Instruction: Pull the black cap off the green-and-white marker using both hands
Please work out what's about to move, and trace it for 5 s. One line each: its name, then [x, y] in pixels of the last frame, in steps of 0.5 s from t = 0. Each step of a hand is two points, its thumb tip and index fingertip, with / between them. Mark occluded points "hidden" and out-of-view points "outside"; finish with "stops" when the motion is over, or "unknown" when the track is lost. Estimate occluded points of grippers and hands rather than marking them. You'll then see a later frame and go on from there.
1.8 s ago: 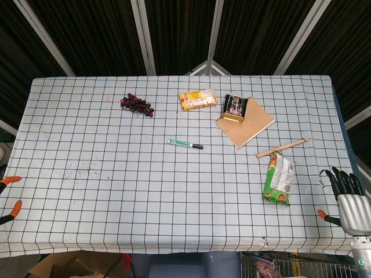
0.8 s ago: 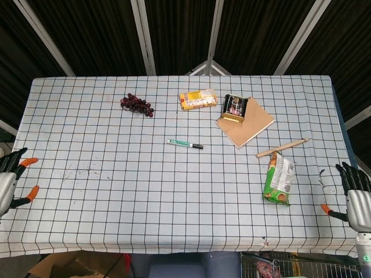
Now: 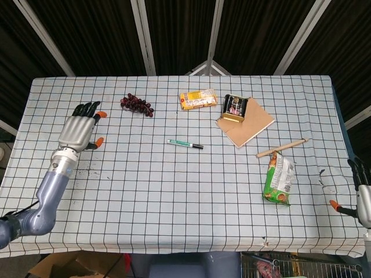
green-and-white marker: [182, 144] [182, 144] [182, 144] [182, 144] [182, 144] [182, 144] [183, 145] [185, 147] [185, 144] [183, 138] [170, 132]
black marker cap: [198, 147] [198, 147] [198, 147] [198, 147] [198, 147] [198, 147] [199, 147] [200, 147] [201, 144] [200, 139] [190, 132]
left robot hand: [102, 138]/[106, 115] [139, 128]/[143, 110] [158, 138]/[161, 122] [174, 145]/[175, 132] [176, 146]/[177, 135] [177, 148]/[179, 139] [179, 150]/[181, 142] [181, 150]/[182, 143] [182, 147]/[183, 140] [180, 142]/[181, 135] [167, 136]/[168, 129]
right robot hand: [331, 201]/[349, 160] [334, 195]/[355, 155] [335, 196]/[357, 157] [336, 196]/[358, 158] [333, 196]/[355, 157] [332, 196]/[354, 158] [333, 198]/[355, 159] [333, 198]/[354, 159] [333, 198]/[354, 159] [328, 195]/[348, 155] [317, 186]/[332, 147]

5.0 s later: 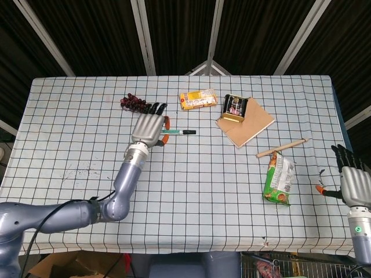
green-and-white marker: [170, 132] [165, 135] [169, 139] [178, 144] [182, 146] [183, 146] [183, 146] [184, 146] [179, 147] [163, 149] [152, 153]
black marker cap: [190, 132] [185, 135] [189, 140] [198, 145] [202, 147] [203, 147] [203, 147] [204, 148] [208, 149] [214, 151] [208, 159]
left robot hand: [167, 136]/[168, 129] [162, 139]/[163, 131] [165, 143]/[166, 136] [174, 148]/[175, 141] [179, 149]/[180, 142] [179, 149]/[180, 142] [180, 149]/[180, 142] [180, 150]/[181, 142] [175, 150]/[175, 143] [159, 152]/[159, 145] [148, 156]/[149, 150]
right robot hand: [317, 186]/[332, 147] [288, 177]/[297, 135] [247, 168]/[250, 127] [212, 161]/[213, 126] [204, 157]/[205, 133] [204, 156]/[206, 139] [202, 154]/[204, 143] [201, 153]/[203, 145] [206, 153]/[208, 146] [213, 154]/[215, 148] [209, 161]/[212, 146]

